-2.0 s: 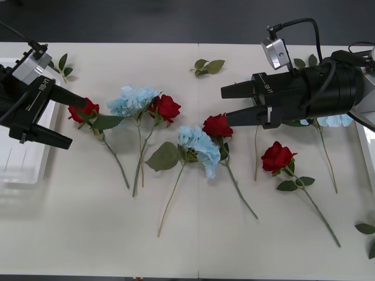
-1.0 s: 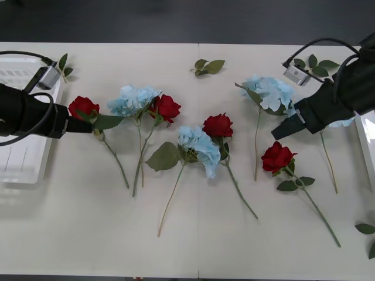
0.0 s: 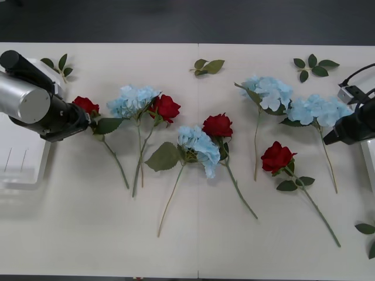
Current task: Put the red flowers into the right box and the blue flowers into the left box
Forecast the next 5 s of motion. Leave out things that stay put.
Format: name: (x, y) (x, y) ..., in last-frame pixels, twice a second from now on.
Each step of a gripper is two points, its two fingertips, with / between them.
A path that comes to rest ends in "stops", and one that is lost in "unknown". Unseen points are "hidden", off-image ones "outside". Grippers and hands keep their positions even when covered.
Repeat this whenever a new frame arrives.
red rose with leaves: (97, 133) (97, 134) (97, 135) (96, 132) (96, 130) (91, 124) (69, 101) (73, 100) (92, 90) (152, 102) (202, 85)
blue hydrangea: (318, 128) (318, 129) (318, 128) (315, 124) (313, 119) (311, 108) (308, 72) (302, 60) (306, 98) (316, 117) (318, 135)
robot's left gripper: (93, 125)/(64, 136) (100, 131)/(71, 141) (104, 138)/(74, 148) (112, 137)/(84, 147) (107, 137)/(98, 140) (97, 128)/(96, 128) (72, 101)/(71, 101) (74, 106)/(74, 106) (101, 103)/(101, 103) (158, 120)/(158, 120) (208, 107)/(208, 107)
robot's right gripper: (328, 141)/(358, 134) (308, 143)/(336, 137) (300, 145)/(328, 140) (308, 142)/(322, 140) (317, 140)/(317, 140) (313, 121)/(313, 121) (302, 90)/(302, 90) (287, 75)/(287, 75) (302, 116)/(302, 116) (319, 130)/(319, 130) (320, 141)/(330, 137)

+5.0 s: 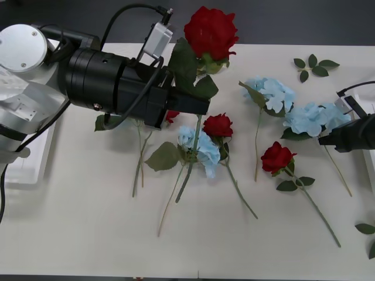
red rose with leaves: (202, 85) (205, 85) (205, 85) (205, 85) (205, 85) (205, 85) (205, 85) (205, 85) (213, 89) (224, 93) (234, 98)
robot's left gripper: (208, 107)/(208, 107) (211, 105)/(211, 105) (211, 105)/(211, 105) (211, 105)/(211, 105) (211, 105)/(211, 105) (211, 105)/(211, 105) (211, 105)/(211, 105) (211, 105)/(211, 105) (211, 107)/(212, 103) (211, 119)/(212, 93) (207, 123)/(207, 99)
robot's right gripper: (320, 141)/(330, 137) (317, 139)/(330, 126) (318, 127)/(318, 119) (315, 161)/(300, 148) (254, 166)/(250, 152) (210, 172)/(216, 160) (193, 154)/(201, 143) (183, 150)/(188, 147) (185, 148)/(185, 147) (186, 147)/(186, 147) (232, 150)/(232, 150)

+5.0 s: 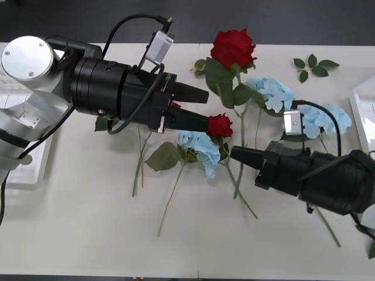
red rose with leaves: (234, 98) (309, 95) hidden hidden hidden hidden hidden hidden hidden hidden hidden
robot's left gripper: (207, 123)/(207, 99) (172, 118)/(163, 104) (134, 127)/(110, 127) (102, 149)/(70, 159) (125, 151)/(90, 161) (146, 145)/(114, 154) (142, 147)/(111, 153) (147, 141)/(117, 147) (144, 143)/(117, 146) (144, 142)/(122, 145) (143, 148)/(131, 148)
robot's right gripper: (232, 150)/(232, 150) (308, 137)/(308, 137) outside outside outside outside outside (363, 133)/outside (322, 147)/(348, 133) (322, 151)/(348, 138) (313, 154)/(338, 143)

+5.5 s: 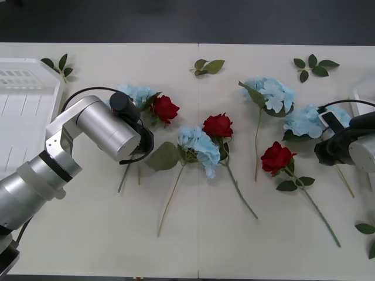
blue hydrangea: (319, 136) (315, 116) (310, 96) (295, 73) (246, 43) (208, 30) (183, 31) (168, 39) (163, 41) (160, 37) (159, 35)
blue hydrangea: (134, 118) (87, 92) (39, 66) (7, 57) (2, 79) (9, 102) (16, 109) stops
robot's left gripper: (139, 146)/(139, 146) (124, 122)/(124, 122) (45, 96)/(45, 96) outside outside outside outside outside outside (87, 126)/(94, 114) (136, 125)/(141, 112)
robot's right gripper: (324, 150)/(327, 149) (320, 144)/(320, 144) (310, 119)/(311, 119) (288, 102)/(288, 102) (227, 61)/(227, 61) (183, 55)/(183, 55) (160, 54)/(161, 54) (145, 70)/(145, 70) (145, 69)/(145, 69) (138, 61)/(138, 61) (139, 59)/(139, 59)

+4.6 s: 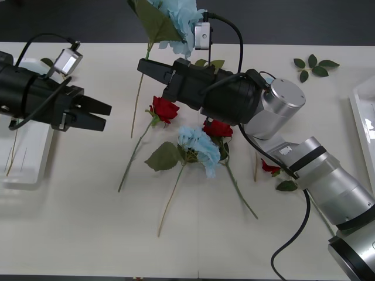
blue hydrangea: (159, 36) (159, 35) (159, 35) (145, 30) (121, 23) (57, 11) (9, 26) hidden (7, 104) (3, 107) (2, 108)
robot's left gripper: (102, 124)/(109, 112) (139, 125)/(143, 115) (142, 120)/(142, 120) (142, 120)/(142, 120) (132, 114)/(132, 114) (37, 81)/(37, 81) outside outside outside outside outside
robot's right gripper: (138, 61)/(138, 61) (139, 60)/(139, 59) (139, 59)/(139, 59) (136, 59)/(142, 58) (136, 60)/(149, 56) (176, 89)/(185, 71) (244, 127)/(255, 114) (289, 166)/(309, 146) (306, 188)/(327, 162) (298, 194)/(319, 170) (295, 194)/(314, 174)

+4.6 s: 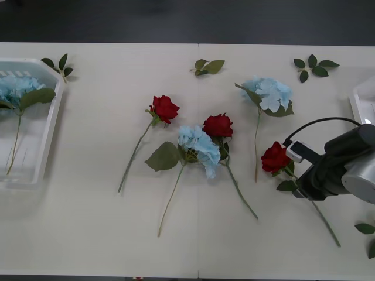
red rose with bare stem: (151, 132) (151, 132) (151, 132) (151, 132) (151, 132) (151, 132) (152, 132) (154, 132) (150, 110) (163, 89) (173, 80)
red rose with leaves: (295, 182) (295, 181) (294, 179) (310, 151) hidden hidden hidden hidden hidden hidden hidden
robot's left gripper: outside (2, 141)/outside (99, 145)/(75, 129) (144, 150)/(117, 134) (153, 144)/(126, 129) (159, 140)/(134, 126) (160, 142)/(136, 130) (151, 135)/(149, 134) (147, 111)/(146, 111) (163, 97)/(163, 97) (181, 88)/(181, 88)
robot's right gripper: (296, 193)/(317, 170) (296, 195)/(313, 177) (298, 183)/(298, 183) (303, 162)/(304, 162) outside outside outside outside outside (340, 112)/outside (293, 124)/(327, 125)

